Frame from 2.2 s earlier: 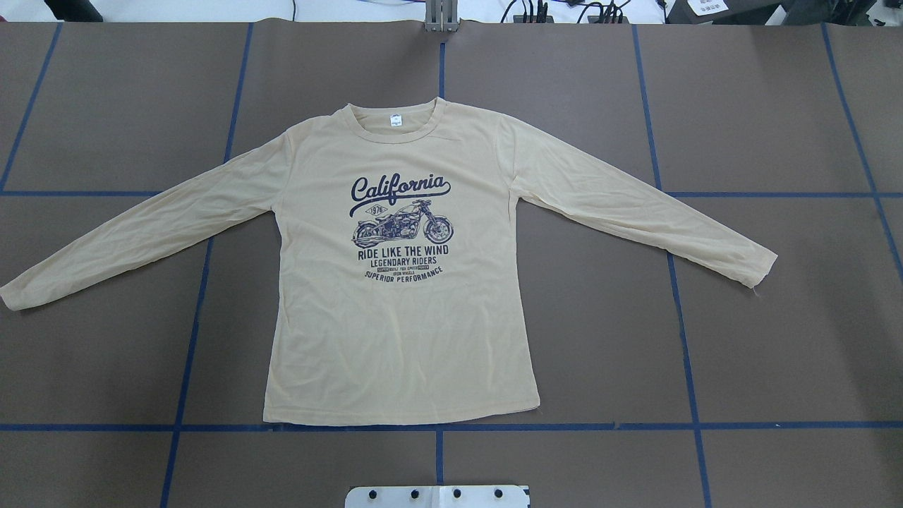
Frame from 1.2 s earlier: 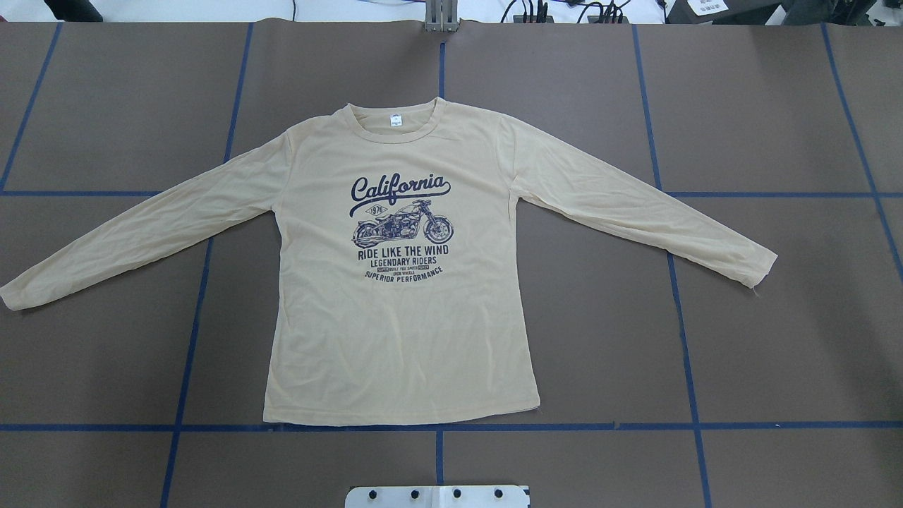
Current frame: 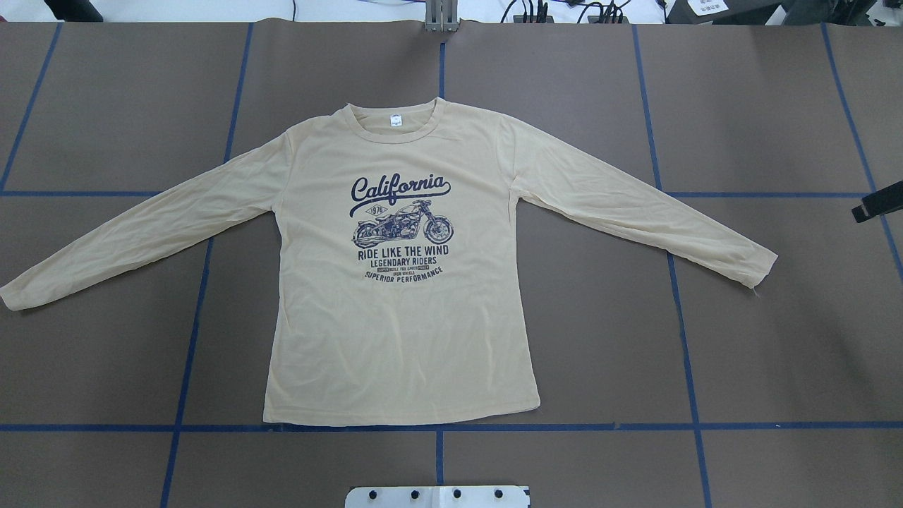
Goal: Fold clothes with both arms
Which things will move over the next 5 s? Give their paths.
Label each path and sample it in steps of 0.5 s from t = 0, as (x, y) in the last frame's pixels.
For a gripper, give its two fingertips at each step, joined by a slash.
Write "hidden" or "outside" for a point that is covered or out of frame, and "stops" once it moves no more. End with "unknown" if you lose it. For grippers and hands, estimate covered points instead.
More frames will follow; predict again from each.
beige long-sleeve shirt: (394, 257) (394, 257) (394, 257) (394, 257) (394, 257) (394, 257) (394, 257) (387, 257) (379, 257) (373, 259) (368, 261)
robot's right gripper: (858, 216)/outside (760, 233)/(809, 231) (751, 244)/(787, 245) (751, 250)/(781, 251) (753, 254)/(775, 254) (761, 255)/(766, 255) (753, 229)/(753, 229) (687, 155)/(687, 155) (552, 115)/(553, 115) (398, 88)/(398, 88) (289, 118)/(289, 118)

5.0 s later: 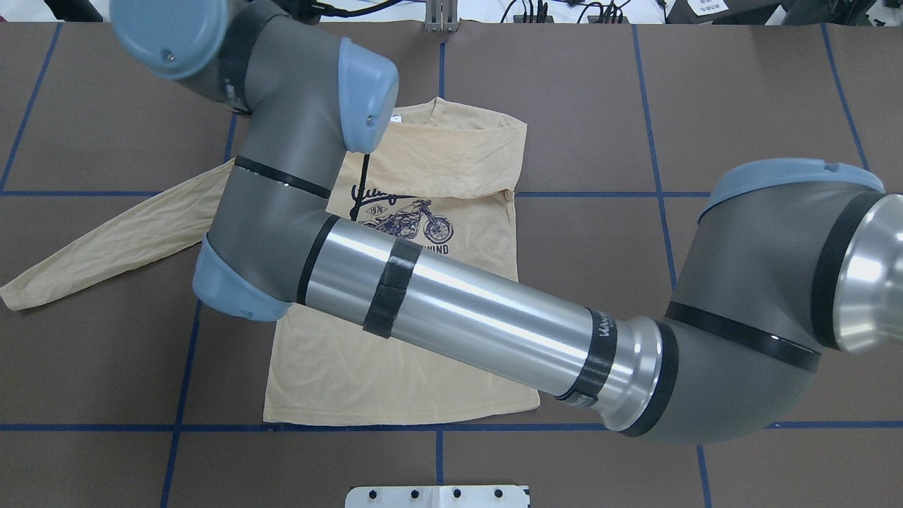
robot's left gripper: outside outside outside outside outside outside outside/(1, 276) outside/(4, 292) outside/(6, 299) outside/(16, 295) (0, 280)/(24, 293)
robot's right gripper: (295, 114)/(295, 115) (226, 103)/(244, 112) (195, 84)/(254, 114) (283, 116)/(344, 136) (447, 150)/(507, 155) (605, 170)/(663, 163) (715, 183)/(769, 172) (730, 184)/(784, 174) stops

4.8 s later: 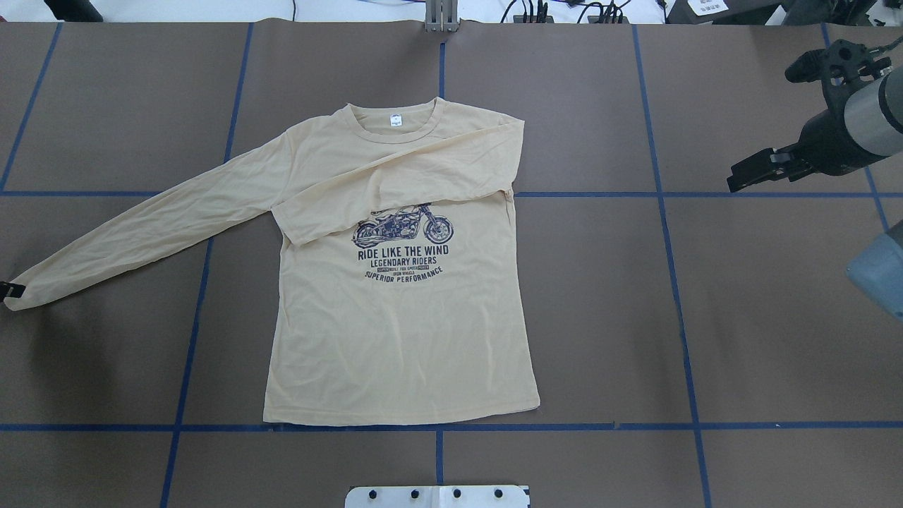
beige long-sleeve shirt: (368, 262) (368, 262) (368, 262) (370, 262) (375, 262) (385, 263) (396, 264) stops
robot's left gripper: outside/(22, 292) (6, 285)/(27, 297) (15, 290)/(27, 297) (34, 290)/(34, 290) (86, 250)/(87, 250) (195, 170)/(196, 170) (357, 155)/(359, 155) (484, 185)/(485, 185) (481, 193)/(518, 194) (448, 198)/(506, 200) (369, 235)/(426, 239)
robot's right gripper: (732, 185)/(786, 175) (732, 186)/(787, 176) (732, 186)/(786, 176) (731, 185)/(786, 175) (731, 185)/(785, 175) (729, 183)/(784, 173) (727, 182)/(781, 172) (726, 182)/(781, 172) (726, 181)/(781, 172) (716, 176)/(772, 170) (645, 204)/(702, 207)

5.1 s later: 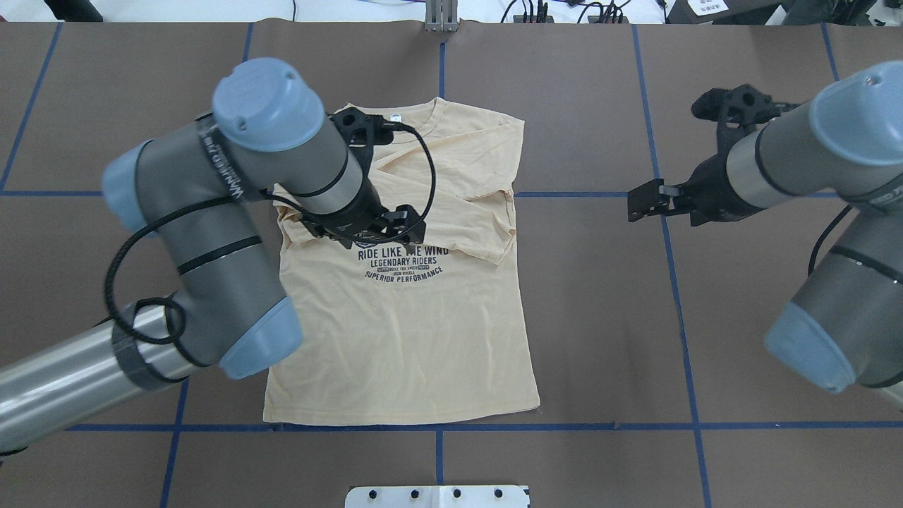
robot's left gripper: (353, 245)/(410, 250) (288, 307)/(344, 315) (265, 376)/(318, 377) (265, 399)/(306, 395) (262, 405)/(293, 402) (262, 410)/(289, 408) (268, 414)/(282, 413) (265, 415)/(271, 415) stops
robot's right gripper: (629, 218)/(686, 223) (560, 311)/(618, 322) (535, 373)/(594, 383) (532, 383)/(591, 392) (532, 383)/(591, 392) (532, 385)/(591, 394) (532, 389)/(591, 397) (531, 391)/(590, 398) (529, 397)/(588, 404) (513, 407)/(551, 410) (520, 394)/(543, 396)

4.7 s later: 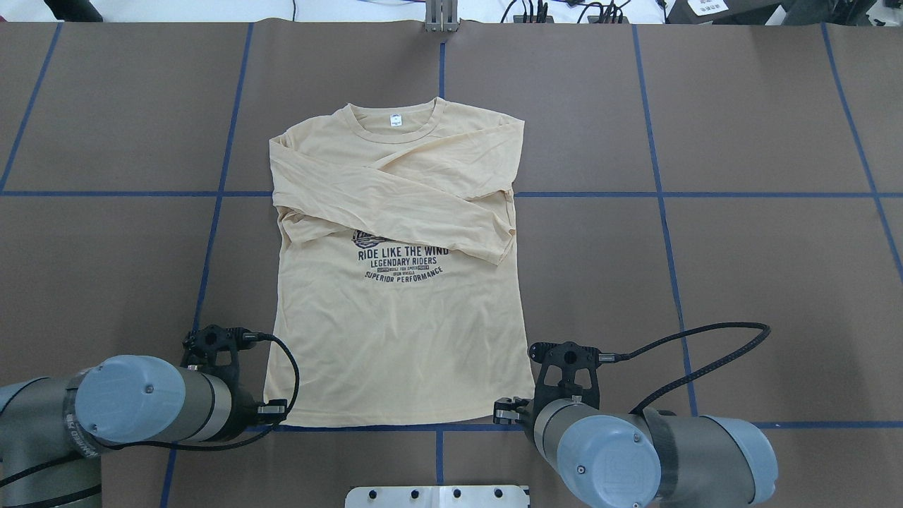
beige long-sleeve shirt: (399, 265) (399, 265) (399, 265) (399, 266) (399, 269) (415, 342) (420, 363) (416, 334) (415, 324) stops
robot's left gripper: (268, 416)/(269, 416) (268, 416)/(269, 416) (269, 416)/(270, 416) (270, 416)/(271, 416) (270, 436)/(271, 436) outside outside (268, 378)/(269, 378) (285, 307)/(286, 307) (282, 279)/(283, 279) (283, 265)/(284, 266)
robot's right gripper: (516, 403)/(542, 405) (522, 393)/(545, 395) (524, 394)/(545, 395) (530, 395)/(530, 395) (547, 390)/(547, 390) (621, 463)/(621, 463) (588, 443)/(588, 443) (558, 316)/(558, 316) (536, 256)/(536, 256) (531, 243)/(531, 243) (540, 232)/(540, 232)

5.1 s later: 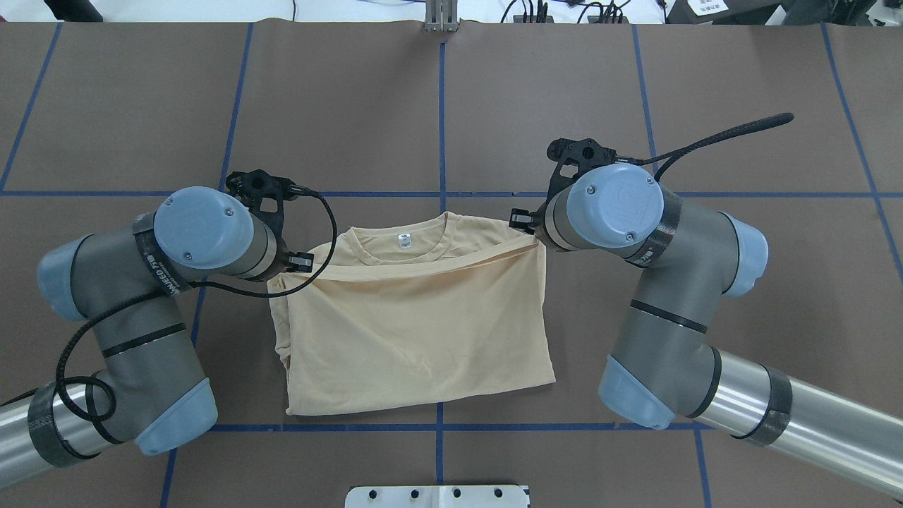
beige long-sleeve shirt: (415, 317) (415, 317) (415, 317) (415, 317) (415, 317) (415, 317) (415, 317) (415, 317) (415, 317) (400, 307) (363, 266)
robot's left gripper: (283, 265)/(284, 265) (283, 262)/(284, 262) (273, 255)/(287, 258) (237, 267)/(292, 280) (240, 332)/(295, 337) (260, 384)/(310, 387) (273, 396)/(311, 399) (289, 400)/(314, 402) (297, 399)/(298, 399) (257, 333)/(258, 333) (250, 194)/(251, 195)
robot's right gripper: (541, 231)/(541, 231) (544, 229)/(544, 229) (527, 222)/(552, 227) (527, 207)/(580, 217) (564, 195)/(619, 200) stops

